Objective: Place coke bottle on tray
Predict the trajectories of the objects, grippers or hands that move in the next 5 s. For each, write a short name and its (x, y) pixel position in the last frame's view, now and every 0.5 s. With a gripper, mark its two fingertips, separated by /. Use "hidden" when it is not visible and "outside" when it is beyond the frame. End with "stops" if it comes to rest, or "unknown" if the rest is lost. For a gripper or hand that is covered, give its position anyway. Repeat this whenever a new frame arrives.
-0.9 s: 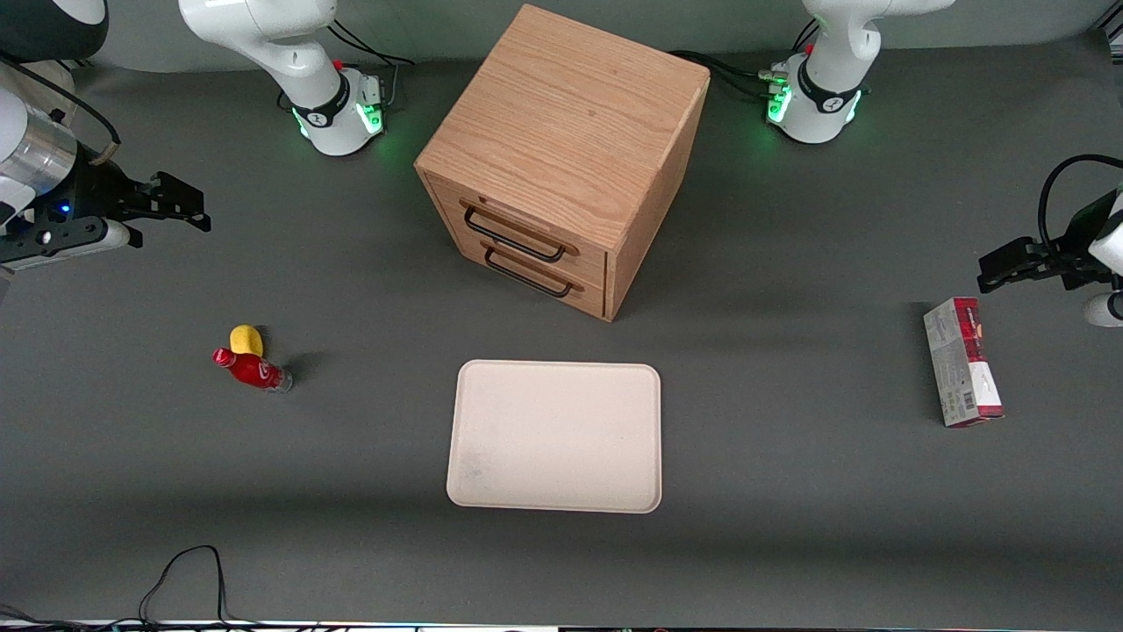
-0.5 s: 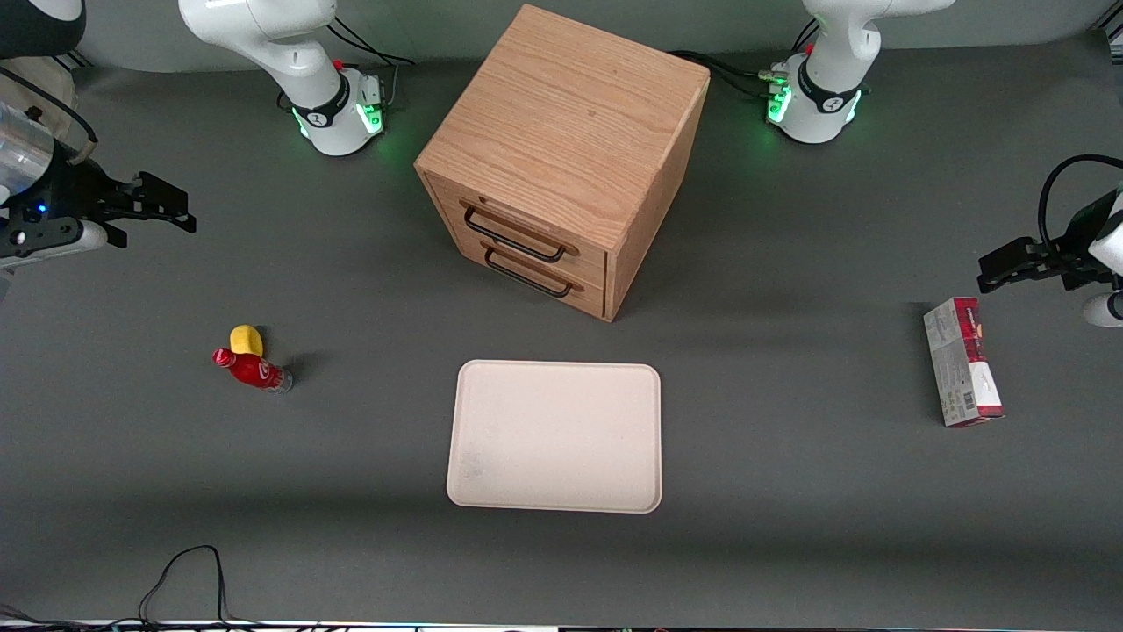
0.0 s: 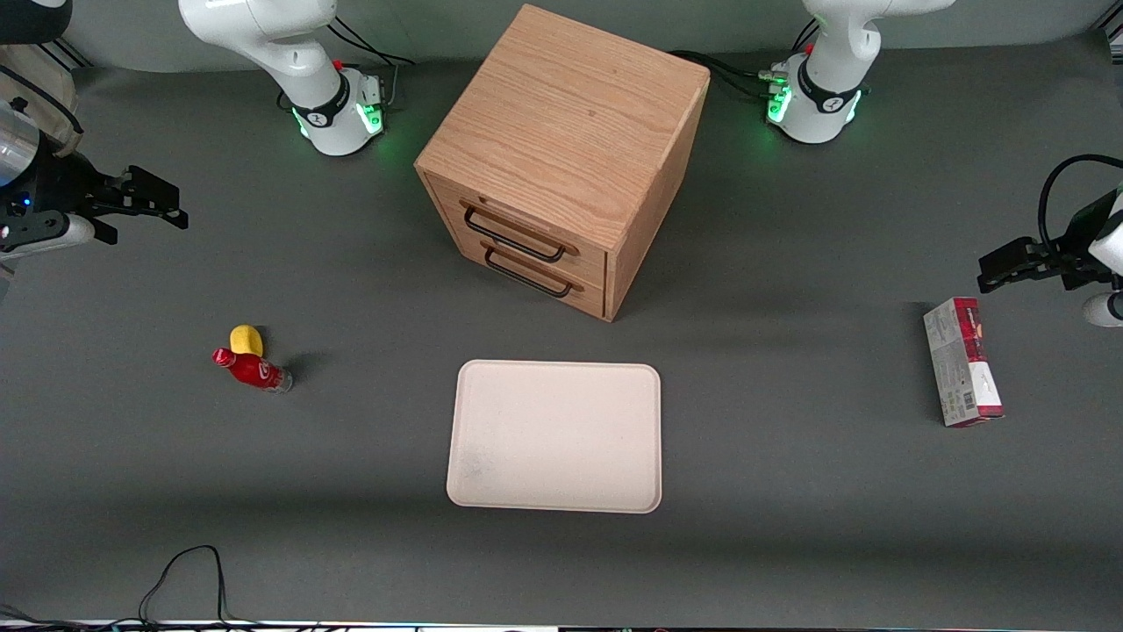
gripper: (119, 237)/(184, 223) (116, 238)/(182, 223) (94, 246)/(162, 232) (13, 323)/(85, 310) (62, 340)/(128, 326) (160, 347)/(215, 335) (194, 357)/(245, 346) (200, 359)/(250, 348) (216, 360)/(242, 354) (221, 360)/(238, 356) (192, 341)/(210, 337)

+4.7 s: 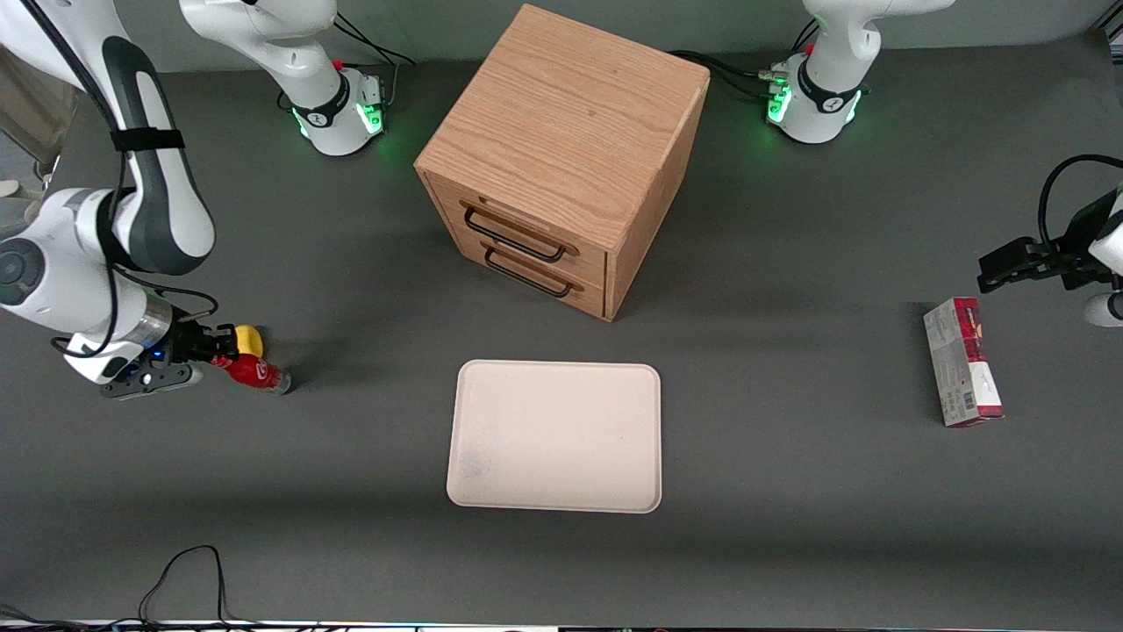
red coke bottle: (254, 372) (220, 350) (187, 329) (364, 409) (448, 460) (457, 461) (463, 460) stops
gripper: (219, 360)/(235, 356) (131, 306)/(152, 301) (132, 312)/(154, 309) (334, 393)/(354, 395) (423, 444)/(442, 447) (443, 445)/(461, 448) (439, 445)/(467, 448) (414, 436)/(469, 443) (255, 401)/(317, 400) (143, 300)/(207, 288) (136, 267)/(199, 257)

